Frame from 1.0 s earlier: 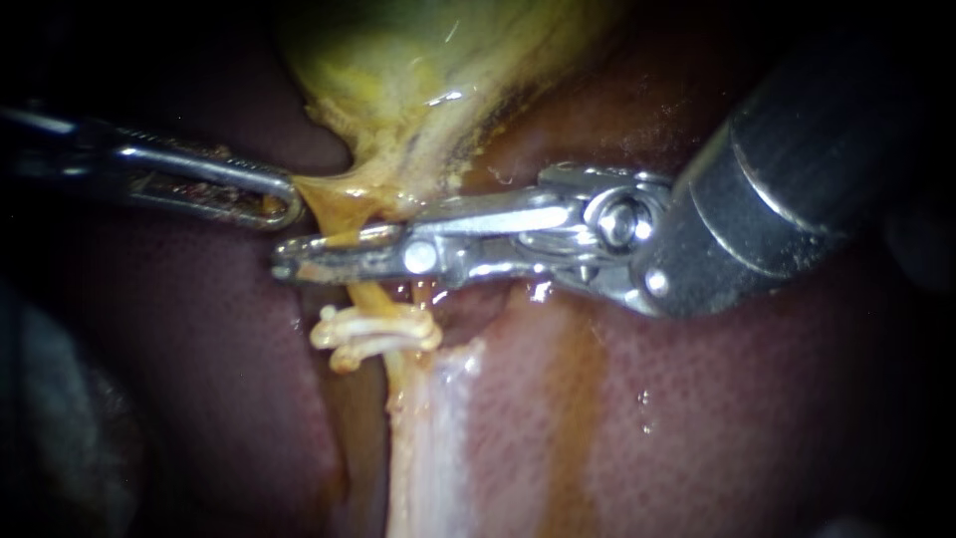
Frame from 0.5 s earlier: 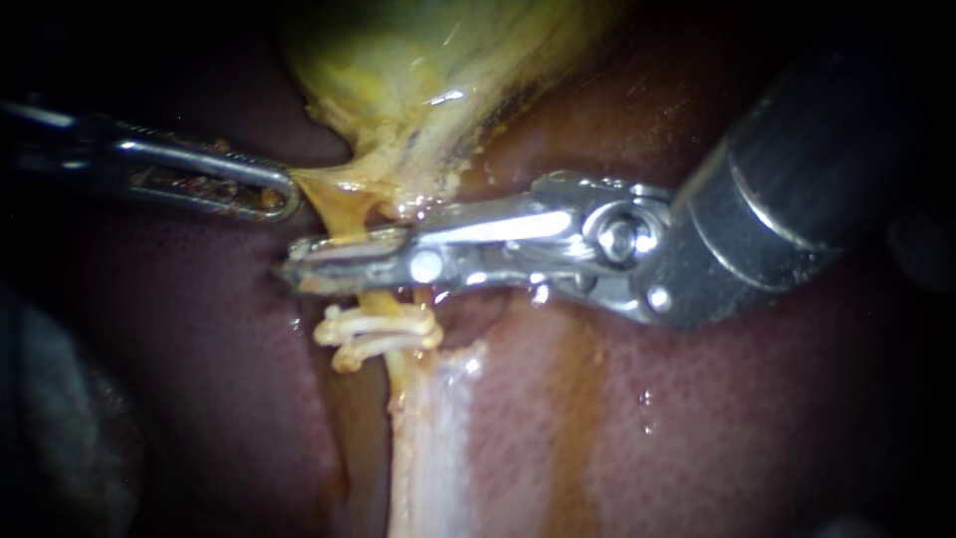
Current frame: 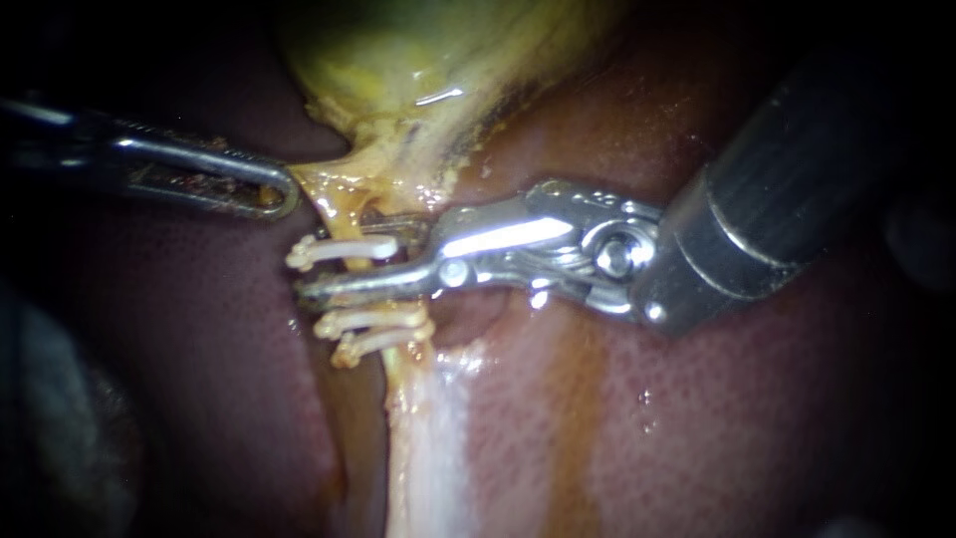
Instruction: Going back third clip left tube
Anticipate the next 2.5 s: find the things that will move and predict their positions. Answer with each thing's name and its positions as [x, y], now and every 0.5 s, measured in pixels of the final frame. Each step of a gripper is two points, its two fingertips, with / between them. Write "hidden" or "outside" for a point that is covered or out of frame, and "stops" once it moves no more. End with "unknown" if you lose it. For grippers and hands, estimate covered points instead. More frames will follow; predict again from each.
white surgical clip: [342, 250] [344, 250] [342, 251] [357, 259] [373, 269] [393, 285]
gallbladder with tubes: [436, 99] [436, 100] [436, 102] [441, 106] [446, 110] [453, 117]
left gripper: [296, 196]/[290, 176] [297, 197]/[291, 178] [299, 199]/[293, 179] [318, 205]/[312, 187] [339, 214]/[333, 196] [366, 233]/[360, 215]
right gripper: [318, 229]/[300, 296] [394, 223]/[379, 317] [541, 260]/[538, 362] [561, 257]/[562, 360] [578, 254]/[581, 359] [578, 254]/[581, 359]

